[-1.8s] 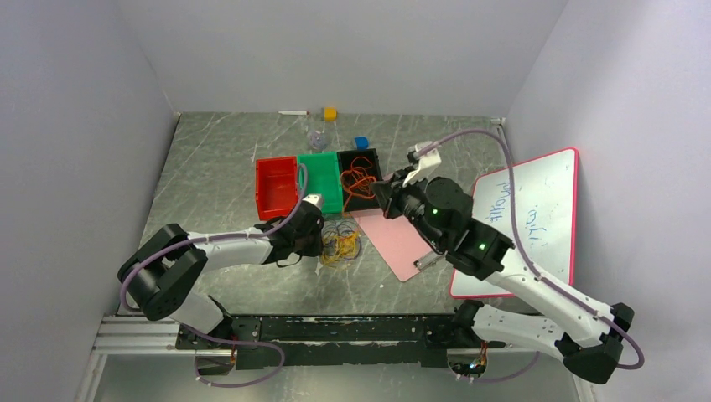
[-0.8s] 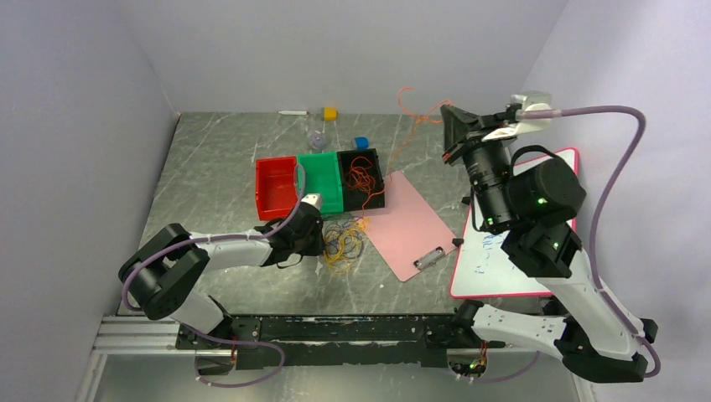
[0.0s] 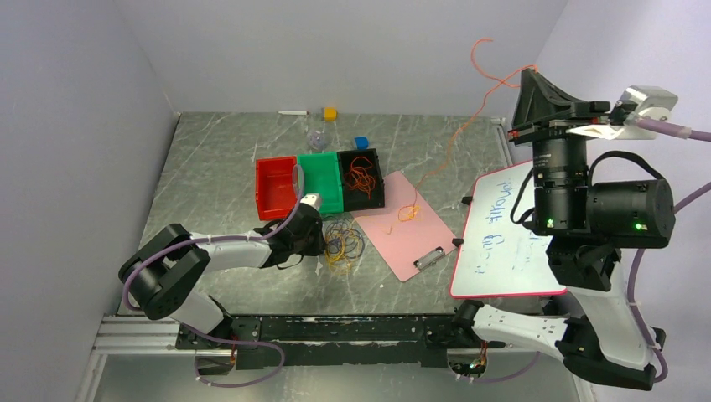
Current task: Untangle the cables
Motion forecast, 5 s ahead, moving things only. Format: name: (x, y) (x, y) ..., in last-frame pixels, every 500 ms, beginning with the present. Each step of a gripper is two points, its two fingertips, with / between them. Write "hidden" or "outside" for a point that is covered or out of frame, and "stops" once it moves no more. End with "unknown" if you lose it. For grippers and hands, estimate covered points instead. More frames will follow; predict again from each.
orange cable: (474, 117) (492, 114) (507, 119) (443, 136) (392, 154) (379, 157) (379, 153) (384, 140) (420, 128) (461, 107) (456, 102)
yellow cable: (404, 213) (398, 205) (411, 209) (402, 231) (387, 238) (372, 240) (371, 233) (368, 234) (362, 248) (366, 259) (362, 258)
robot's left gripper: (326, 247)/(326, 247) (326, 247)/(326, 247) (324, 248)/(324, 248) (298, 236)/(310, 237) (306, 213)/(328, 220) (350, 198)/(367, 213) (365, 204)/(379, 219) (379, 210)/(387, 217) (360, 245)/(364, 248) (343, 252)/(351, 256) (330, 243)/(344, 249)
robot's right gripper: (529, 67)/(529, 67) (573, 60)/(573, 60) (612, 67)/(612, 67) (480, 93)/(480, 93) (406, 126)/(406, 126) (407, 120)/(407, 120) (405, 116)/(405, 116) (403, 108)/(403, 108) (459, 75)/(459, 75) (508, 69)/(508, 69) (492, 79)/(492, 79)

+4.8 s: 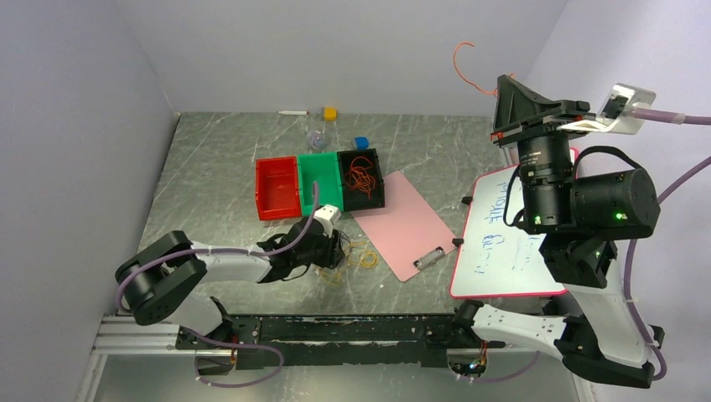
orange cable: (482, 84) (415, 130) (369, 155) (353, 150) (358, 126) (360, 144) (359, 166) (360, 174) (360, 179) stops
robot's left gripper: (335, 251)/(345, 255) (322, 228)/(342, 235) (305, 215)/(330, 222) (301, 229)/(325, 234) (304, 240)/(326, 244) (304, 240)/(326, 245) (305, 243)/(326, 247) stops
robot's right gripper: (503, 74)/(503, 74) (454, 87)/(454, 87) (375, 105)/(375, 105) (364, 106)/(364, 106) (370, 63)/(370, 63) (368, 101)/(368, 101) (364, 124)/(364, 124) (371, 150)/(371, 150) (367, 177)/(367, 177) (357, 181)/(357, 181) (349, 179)/(350, 179)

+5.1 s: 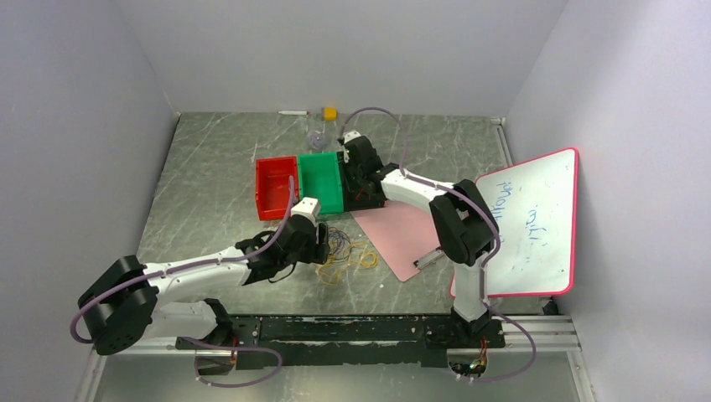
robot's right gripper: (349, 181)/(352, 180) (356, 169)/(373, 164) (378, 196)/(394, 196) (383, 201)/(392, 202) (381, 201)/(385, 202) (381, 197)/(381, 197) (366, 189)/(366, 189) (358, 192)/(358, 192) (355, 190)/(355, 190) (357, 174)/(367, 172) (366, 179)/(377, 178)

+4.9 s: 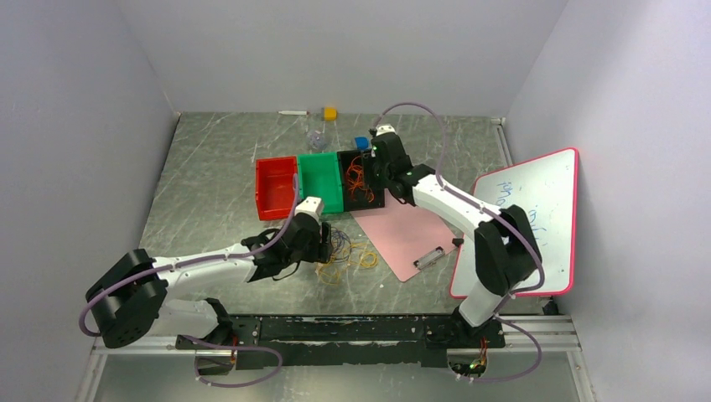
orange cable: (360, 181) (359, 178) (358, 177) (357, 175) (357, 174) (355, 171) (352, 168) (351, 166) (351, 166) (354, 172) (357, 175)
robot's right gripper: (364, 178)/(376, 177) (367, 193)/(375, 191) (369, 200)/(375, 199) (369, 199)/(374, 198) (371, 197)/(371, 197) (365, 190)/(365, 190) (359, 191)/(359, 191) (352, 180)/(352, 180) (349, 179)/(351, 179) (353, 188)/(360, 187) (354, 188)/(367, 187)

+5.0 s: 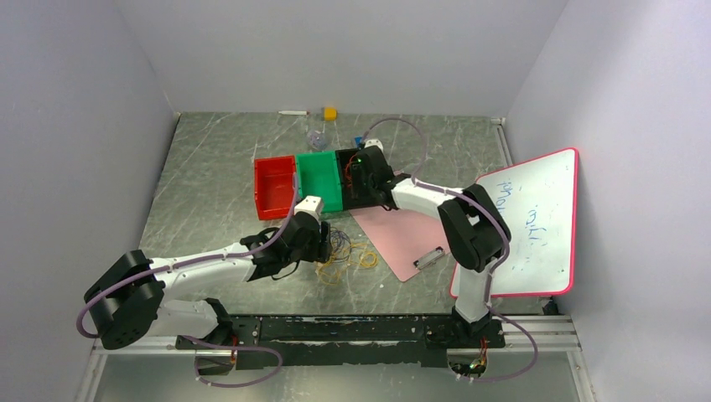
robot's right gripper: (354, 188)/(367, 187) (359, 179)/(376, 177) (366, 188)/(374, 188) (364, 193)/(371, 192) (365, 193)/(366, 193) (362, 193)/(362, 193) (358, 188)/(364, 187) (361, 173)/(375, 172) (369, 195)/(383, 193) (366, 220)/(379, 218) (361, 233)/(378, 231)

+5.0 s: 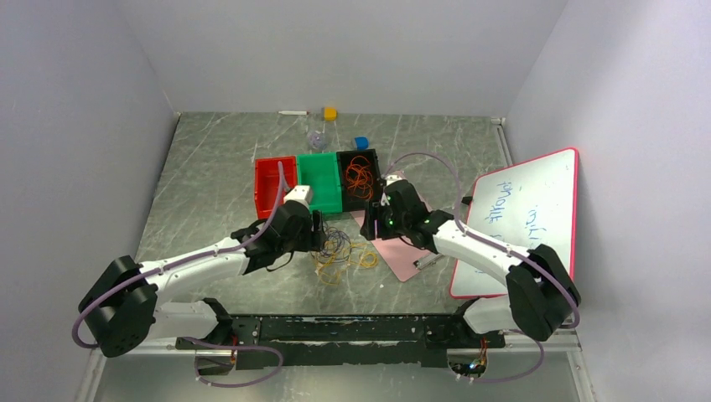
yellow cable: (362, 258) (362, 258) (361, 257) (355, 251) (358, 215) (368, 173) (446, 118) (408, 150) (351, 174) (349, 182) (348, 194)
robot's left gripper: (307, 235)/(326, 237) (310, 239)/(328, 240) (311, 239)/(329, 240) (313, 248)/(329, 249) (320, 248)/(328, 249) (324, 248)/(326, 249) (324, 248)/(326, 249) (310, 235)/(324, 237) (295, 206)/(313, 209) (313, 162)/(333, 179) (333, 164)/(350, 182)
robot's right gripper: (361, 232)/(378, 229) (352, 244)/(369, 236) (355, 246)/(358, 244) (352, 226)/(352, 226) (356, 177)/(356, 177) (382, 122)/(382, 122) (455, 67)/(455, 67) (421, 86)/(421, 86) (354, 135)/(354, 135) (339, 144)/(339, 144) (340, 150)/(340, 150)

